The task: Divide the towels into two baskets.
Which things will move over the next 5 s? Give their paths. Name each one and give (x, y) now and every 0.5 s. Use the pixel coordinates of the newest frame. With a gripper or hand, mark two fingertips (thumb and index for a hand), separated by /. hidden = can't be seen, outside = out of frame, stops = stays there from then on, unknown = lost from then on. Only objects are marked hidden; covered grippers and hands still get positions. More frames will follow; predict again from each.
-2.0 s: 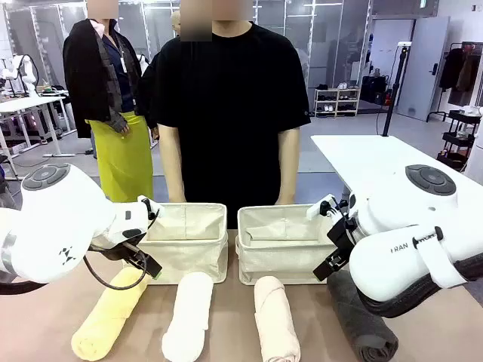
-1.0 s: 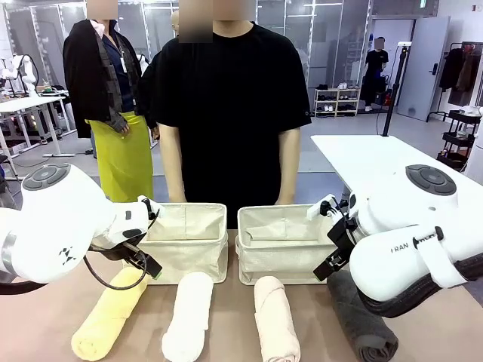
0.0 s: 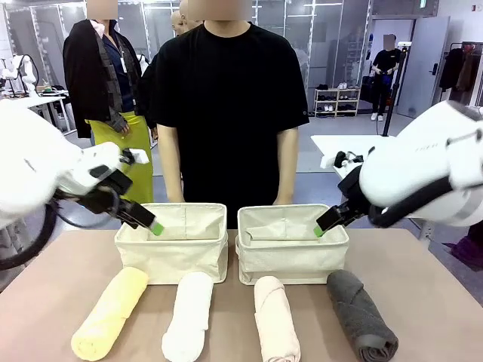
hand on the left: (183, 225)/(177, 238) (183, 225)/(177, 238) (183, 225)/(177, 238) (183, 225)/(177, 238) (183, 225)/(177, 238) (184, 225)/(178, 238) (193, 223)/(187, 237) (198, 216)/(190, 231) (198, 216)/(191, 231) (186, 217)/(179, 231) (184, 219)/(178, 233)
hand on the right: (274, 219)/(279, 234) (274, 219)/(279, 234) (274, 219)/(280, 234) (275, 219)/(280, 234) (275, 219)/(280, 234) (281, 189)/(281, 197) (297, 202)/(306, 220) (297, 202)/(304, 221) (294, 201)/(302, 219) (290, 200)/(300, 218) (288, 200)/(298, 219)
robot's left gripper: (158, 230)/(139, 224) (94, 197)/(91, 213) (12, 197)/(13, 222) outside outside stops
robot's right gripper: (342, 223)/(317, 230) (372, 213)/(364, 193) outside/(481, 202) outside outside outside outside outside outside (454, 236)/(436, 211) (407, 260)/(377, 246)

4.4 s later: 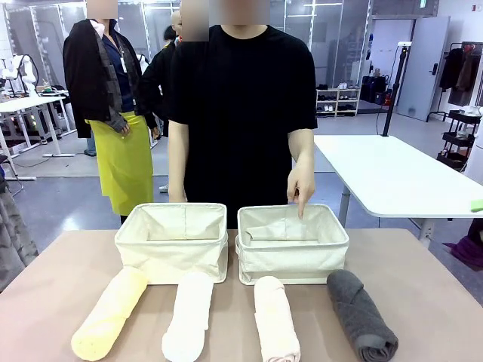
dark gray rolled towel: (361, 317) (361, 317) (361, 317) (361, 317) (363, 317) (364, 315) (364, 312) (364, 308) (369, 274) (339, 217) (302, 209)
hand on the right: (291, 200)/(300, 218) (289, 200)/(298, 219) (286, 200)/(296, 220) (285, 200)/(294, 220) (285, 200)/(293, 220) (284, 200)/(292, 220) (284, 200)/(292, 220) (283, 200)/(291, 219) (283, 200)/(291, 220) (282, 199)/(291, 219) (279, 198)/(287, 217)
robot's right gripper: (472, 235)/(457, 208) (415, 256)/(386, 239) (382, 274)/(348, 266) (374, 290)/(338, 287) (369, 304)/(333, 303) (364, 312)/(343, 314) (361, 312)/(346, 312) (361, 306)/(346, 308) (364, 271)/(353, 279) (334, 208)/(332, 219) (290, 206)/(292, 216)

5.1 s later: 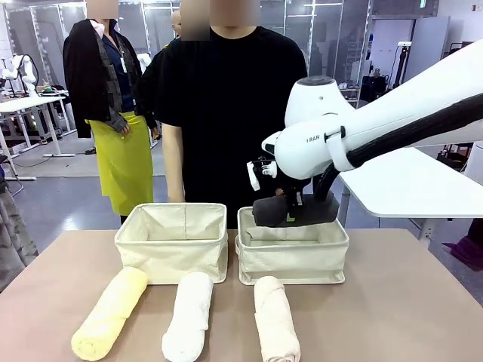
dark gray rolled towel: (295, 210) (293, 212) (291, 214) (288, 218) (285, 228) (282, 238) stops
hand on the right: (278, 198)/(286, 216) (280, 205)/(287, 222) (282, 213)/(288, 228) (284, 220)/(289, 233) stops
robot's right gripper: (287, 208)/(290, 218) (286, 206)/(288, 216) (283, 210)/(285, 220) (280, 206)/(285, 225) (279, 205)/(283, 224) (279, 205)/(283, 224) (279, 205)/(283, 224) (279, 202)/(283, 221) (301, 200)/(302, 219) (362, 210)/(361, 215) (462, 254)/(475, 240)

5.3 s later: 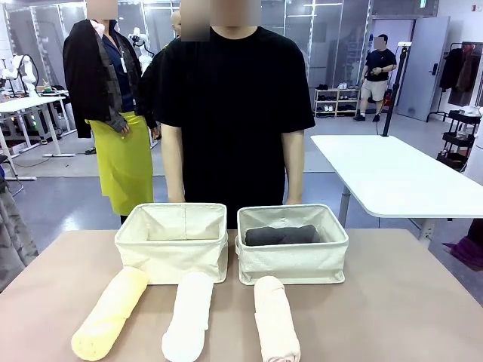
pale pink rolled towel: (276, 321) (276, 321) (276, 321) (276, 321) (276, 321) (276, 321) (276, 321) (276, 321) (276, 321) (272, 322) (265, 323)
hand on the left: (183, 222)/(177, 235) (185, 222)/(179, 235) (194, 221)/(188, 234) (203, 218)/(196, 232) (204, 217)/(196, 232) (193, 216)/(186, 231) (183, 218)/(177, 232) stops
hand on the right: (285, 222)/(290, 235) (282, 204)/(288, 210) (289, 199)/(297, 212) (293, 198)/(301, 219) (292, 195)/(300, 216) (289, 193)/(299, 214) (286, 193)/(297, 213) (285, 193)/(295, 212) stops
robot's right gripper: outside outside outside outside outside (444, 253)/(446, 229) (356, 252)/(331, 234) (304, 278)/(269, 270) (307, 301)/(269, 301) (295, 314)/(258, 315) (275, 332)/(248, 332)

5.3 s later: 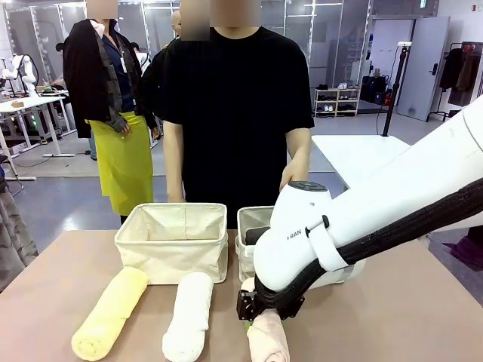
pale pink rolled towel: (265, 324) (280, 314) (317, 286) (327, 273) (322, 242) (308, 212) (293, 214) (292, 221) (288, 255) stops
hand on the right: (282, 194)/(292, 213) (282, 194)/(292, 213) (282, 194)/(291, 213) (281, 194)/(290, 213) (279, 194)/(289, 213) (278, 193)/(287, 212) (278, 201)/(285, 218) (280, 217)/(286, 231) (282, 221)/(288, 235) (285, 221)/(291, 235) (287, 221)/(292, 235)
robot's right gripper: (269, 332)/(253, 332) (276, 321)/(262, 322) (318, 291)/(310, 299) (326, 285)/(320, 295) (320, 256)/(318, 266) (304, 217)/(306, 225) (289, 217)/(291, 224) (288, 214)/(292, 234) stops

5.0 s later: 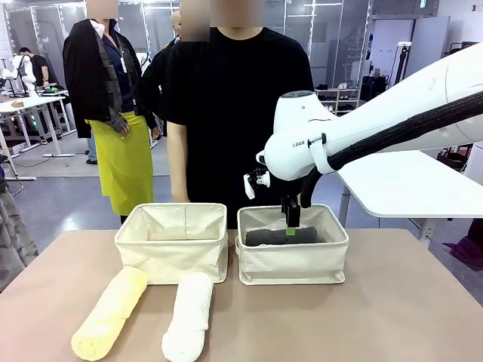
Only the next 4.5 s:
hand on the left: (189, 219)/(183, 233) (191, 219)/(185, 232) (192, 218)/(186, 232) (192, 218)/(186, 232) (197, 216)/(191, 230) (192, 211)/(185, 228) (184, 207)/(176, 226) (182, 205)/(173, 225) (181, 203)/(173, 223) (178, 200)/(171, 221)
hand on the right: (287, 221)/(292, 235) (287, 221)/(292, 235) (287, 221)/(292, 235) (287, 221)/(293, 235) (289, 221)/(294, 235) (298, 222)/(303, 235) (309, 222)/(314, 236) (310, 222)/(315, 235) (303, 222)/(308, 236) (295, 224)/(300, 237)
robot's left gripper: outside outside outside outside outside outside outside outside outside (34, 217)/(25, 241)
robot's right gripper: (285, 212)/(290, 232) (295, 206)/(297, 227) (345, 215)/(341, 230) (442, 242)/(439, 231) outside outside stops

